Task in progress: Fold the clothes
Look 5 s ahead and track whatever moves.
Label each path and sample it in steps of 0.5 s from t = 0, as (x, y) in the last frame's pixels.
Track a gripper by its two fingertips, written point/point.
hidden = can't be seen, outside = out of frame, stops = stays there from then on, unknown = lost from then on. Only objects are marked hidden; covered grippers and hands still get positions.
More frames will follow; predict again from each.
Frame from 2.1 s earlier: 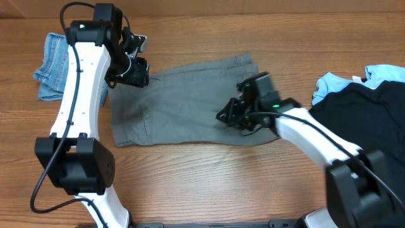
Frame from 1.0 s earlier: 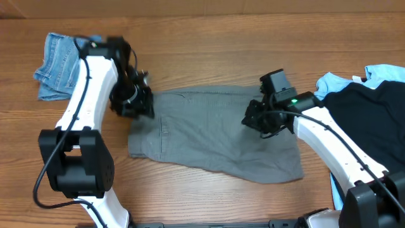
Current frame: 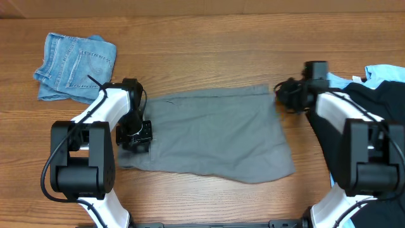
gray shorts: (208, 133) (205, 134) (205, 134) (197, 128) stops
robot's left gripper: (135, 151)/(145, 149) (124, 119)/(143, 117) (155, 112)/(156, 112) (141, 107)/(148, 107) (127, 88)/(140, 87) (106, 86)/(122, 84) (99, 106)/(117, 103) (135, 130)/(150, 128) stops
robot's right gripper: (279, 94)/(279, 94) (275, 98)/(277, 100) (262, 123)/(263, 124) (266, 108)/(267, 109) (266, 99)/(272, 102) (272, 107)/(280, 111) (284, 125)/(293, 130) (278, 160)/(287, 167) (268, 160)/(276, 168) (271, 164)/(271, 164) (275, 156)/(275, 156)

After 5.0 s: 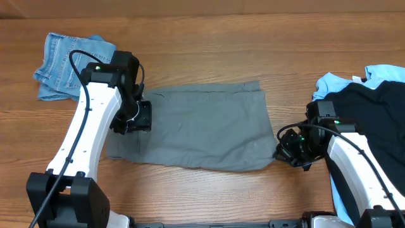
gray shorts: (196, 126) (197, 125) (200, 123) (201, 123) (201, 123) (201, 123) (203, 123) (206, 123) (186, 127) (184, 122) (190, 123)
robot's left gripper: (133, 131)/(148, 130) (133, 131)/(149, 129) (132, 130)/(150, 129) (109, 126)/(137, 120) (103, 142)/(128, 130) (115, 141)/(135, 132) (124, 132)/(137, 127) (140, 135)/(140, 135) (107, 110)/(108, 110) (152, 90)/(153, 90) (197, 95)/(197, 96)
robot's right gripper: (275, 156)/(275, 156) (275, 152)/(275, 152) (280, 141)/(286, 147) (276, 124)/(281, 127) (238, 132)/(239, 133) (212, 137)/(214, 138) (212, 143)/(215, 144) (213, 143)/(214, 143) (215, 137)/(217, 138) (249, 127)/(250, 128) (257, 129)/(259, 130)

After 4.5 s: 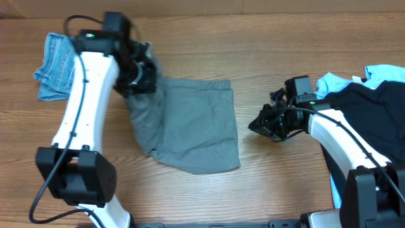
gray shorts: (184, 122) (190, 123) (196, 125) (202, 127) (206, 129) (205, 134) stops
robot's left gripper: (152, 90)/(153, 90) (197, 95)/(197, 96) (215, 116)/(227, 116) (191, 83)/(194, 83) (217, 134)/(217, 134) (210, 128)/(216, 129) (182, 102)/(187, 103) (173, 115)/(180, 116) (171, 119)/(179, 120) (170, 129)/(176, 130) (160, 115)/(173, 117)
robot's right gripper: (249, 127)/(250, 128) (257, 129)/(259, 130) (262, 132)/(264, 133) (263, 134)/(266, 136) (264, 136)/(266, 138) (244, 116)/(247, 118) (232, 150)/(235, 151) (244, 154)/(245, 155) (245, 136)/(246, 136) (233, 149)/(235, 150) (240, 159)/(241, 160)

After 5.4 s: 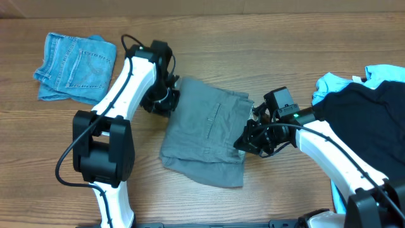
gray shorts: (205, 132) (205, 132) (222, 126) (243, 110) (242, 112) (239, 123) (240, 129) (244, 132) stops
robot's left gripper: (166, 116)/(169, 116) (166, 96)/(172, 97) (163, 97)/(173, 99) (168, 87)/(188, 92) (184, 86)/(198, 92) (186, 116)/(187, 116) (181, 122)/(192, 124) (194, 104)/(208, 107) (193, 104)/(207, 107) (187, 105)/(204, 109) (184, 105)/(204, 108)
robot's right gripper: (235, 147)/(236, 147) (222, 155)/(222, 155) (249, 133)/(249, 133) (268, 108)/(268, 109) (243, 142)/(244, 142) (252, 162)/(252, 162) (284, 145)/(284, 145) (258, 131)/(259, 132) (254, 135)/(256, 137) (251, 135)/(253, 137) (255, 140)/(257, 141)

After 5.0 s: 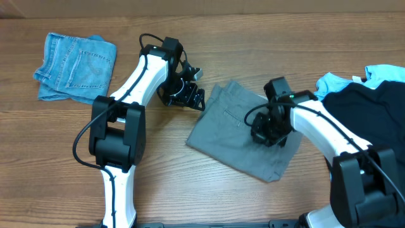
gray shorts: (244, 132) (244, 132) (244, 132) (244, 132) (244, 132) (245, 133) (242, 132) (212, 109) (134, 42) (90, 43) (83, 57)
robot's left gripper: (184, 105)/(204, 108) (199, 108)/(218, 112) (212, 118)/(228, 118) (195, 112)/(214, 112) (195, 110)/(214, 115) (207, 118)/(224, 122) (223, 128)/(223, 128) (196, 98)/(197, 98) (104, 23)/(104, 23) (58, 36)/(58, 35) (57, 65)/(72, 51)
robot's right gripper: (255, 140)/(257, 141) (261, 155)/(261, 155) (261, 155)/(262, 155) (261, 155)/(262, 155) (261, 155)/(262, 155) (262, 155)/(262, 155) (263, 157)/(263, 157) (273, 144)/(273, 144) (276, 139)/(276, 139) (274, 140)/(274, 140) (273, 140)/(273, 140)

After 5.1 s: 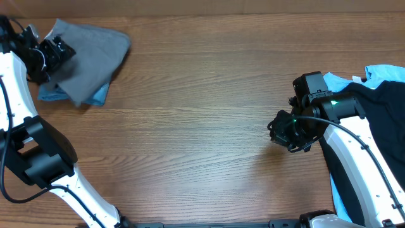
robot's left gripper: (55, 75)/(76, 55) (14, 80)/(33, 60) (72, 78)/(72, 77) (58, 66)/(69, 61) (69, 81)/(117, 88) (78, 132)/(124, 137) (102, 136)/(137, 134) (108, 137)/(141, 136) (113, 142)/(145, 141) (115, 146)/(146, 145) (115, 146)/(146, 145)
robot's right gripper: (273, 140)/(273, 140) (272, 136)/(272, 137) (271, 134)/(271, 134) (272, 110)/(272, 110) (312, 127)/(323, 126) (331, 157)/(340, 156) (283, 110)/(316, 111) (281, 114)/(314, 116) (298, 116)/(332, 123) (288, 136)/(318, 139) (287, 134)/(316, 136)

